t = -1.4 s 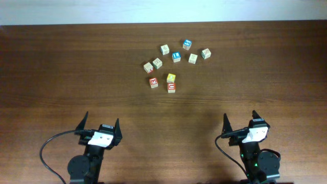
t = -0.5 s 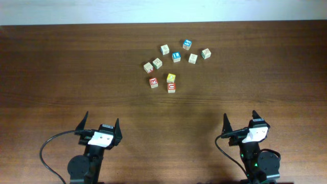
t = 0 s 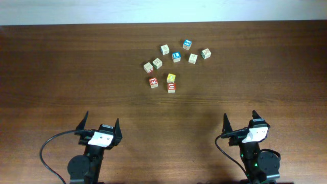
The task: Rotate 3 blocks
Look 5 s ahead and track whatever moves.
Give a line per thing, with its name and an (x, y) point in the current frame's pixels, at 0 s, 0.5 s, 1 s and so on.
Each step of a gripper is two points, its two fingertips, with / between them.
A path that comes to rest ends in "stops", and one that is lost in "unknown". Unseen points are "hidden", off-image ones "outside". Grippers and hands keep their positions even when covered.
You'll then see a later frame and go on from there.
wooden block with red side: (148, 67) (148, 67) (148, 67) (148, 67) (148, 67) (148, 67) hidden hidden (140, 79) (147, 92) (154, 104)
robot's left gripper: (88, 114)/(116, 119) (88, 114)/(115, 119) (90, 113)/(117, 119) (90, 40)/(117, 51) (134, 48)/(151, 57) (141, 61)/(151, 67) (143, 62)/(147, 64) (131, 41)/(139, 43) (142, 78)/(149, 79) (152, 109)/(159, 111) (145, 78)/(159, 79)
robot's right gripper: (225, 115)/(251, 111) (227, 114)/(253, 111) (224, 113)/(250, 107) (216, 77)/(242, 70) (201, 77)/(222, 72) (201, 81)/(222, 76) stops

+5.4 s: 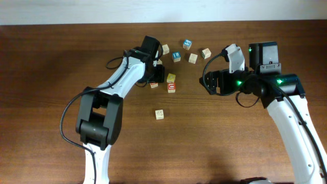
red-topped letter block: (154, 83) (151, 89) (143, 105) (148, 103) (148, 103) (148, 104) (152, 105) (160, 110) (167, 116) stops
wooden block with green marking: (157, 63) (157, 63) (157, 63) (157, 63) (157, 63) (147, 85) (144, 101) (152, 108) (159, 112) stops
robot's left gripper: (148, 78)/(162, 77) (150, 83)/(157, 82) (139, 105)/(147, 105) (145, 95)/(158, 96) (146, 48)/(163, 49) (150, 68)/(155, 69) (140, 96)/(146, 97) (160, 106)/(170, 109) (133, 63)/(146, 63) (63, 33)/(88, 27) (86, 58)/(104, 54)
robot's right gripper: (201, 82)/(222, 77) (201, 82)/(222, 77) (201, 82)/(222, 77) (201, 82)/(222, 77) (201, 82)/(222, 77) (201, 82)/(222, 77) (202, 84)/(222, 79) (202, 84)/(222, 79) (200, 77)/(222, 71) (161, 113)/(175, 110) (170, 112)/(174, 111)

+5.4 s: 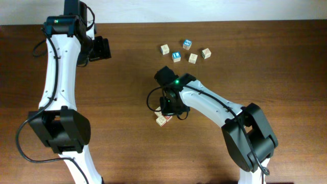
wooden block with red side: (161, 121) (161, 121) (161, 121) (161, 121) (161, 121) (163, 126) (164, 129) hidden hidden (175, 124) (175, 124)
red-topped letter block: (167, 117) (168, 116) (171, 116) (175, 116) (175, 116) (175, 116) (175, 116) hidden hidden hidden (175, 116)
wooden block with green marking: (159, 112) (159, 112) (159, 112) (159, 112) (159, 112) (159, 120) (161, 122) hidden hidden hidden (161, 122)
robot's right gripper: (170, 112)/(171, 112) (169, 114)/(169, 114) (175, 115)/(175, 115) (177, 107)/(179, 107) (160, 104)/(164, 103) (158, 113)/(161, 112) (159, 122)/(164, 121) (165, 135)/(165, 135) (159, 139)/(159, 139) (168, 131)/(168, 131) (167, 120)/(167, 120)

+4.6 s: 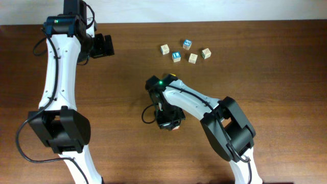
wooden block with red side: (175, 124) (175, 124) (175, 124) (170, 125) (168, 126) (168, 124) (168, 122) stops
robot's right gripper: (169, 129)/(169, 129) (173, 119)/(173, 119) (181, 129)/(181, 129) (174, 121)/(174, 121) (178, 131)/(178, 131) (170, 132)/(171, 132) (170, 130)/(170, 130) (168, 112)/(168, 112) (171, 98)/(171, 98) (172, 107)/(173, 107) (173, 108)/(173, 108)

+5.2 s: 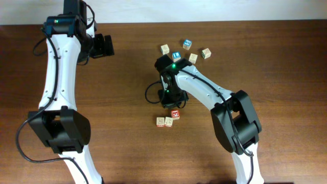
robot's right gripper: (169, 107)/(169, 107) (172, 110)/(172, 110) (179, 102)/(180, 102) (181, 103)/(181, 103) (181, 103)/(181, 103) (180, 109)/(180, 108) (177, 109)/(178, 109) (173, 113)/(173, 113) (177, 108)/(178, 108) (179, 112)/(179, 112) (179, 114)/(179, 114)

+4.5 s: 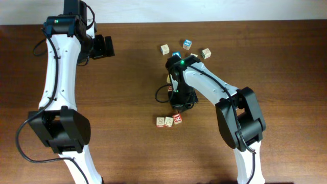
wooden block with green marking: (160, 122) (160, 122) (160, 122) (160, 122) (160, 122) (160, 122) (160, 122) (161, 121) (161, 120) (161, 118) (160, 115)
robot's left gripper: (87, 60)/(112, 54) (87, 60)/(112, 54) (87, 60)/(112, 54) (88, 62)/(113, 55) (100, 68)/(115, 64) (136, 100)/(136, 100) (155, 115)/(155, 115) (154, 125)/(154, 125) (157, 123)/(157, 123) (157, 121)/(157, 121) (157, 114)/(157, 114)
robot's right gripper: (179, 112)/(179, 112) (179, 114)/(179, 114) (176, 115)/(176, 115) (190, 55)/(196, 55) (214, 88)/(215, 88) (196, 118)/(197, 118) (183, 123)/(184, 123) (181, 122)/(181, 122) (181, 120)/(181, 120) (181, 119)/(181, 119) (180, 114)/(180, 114)

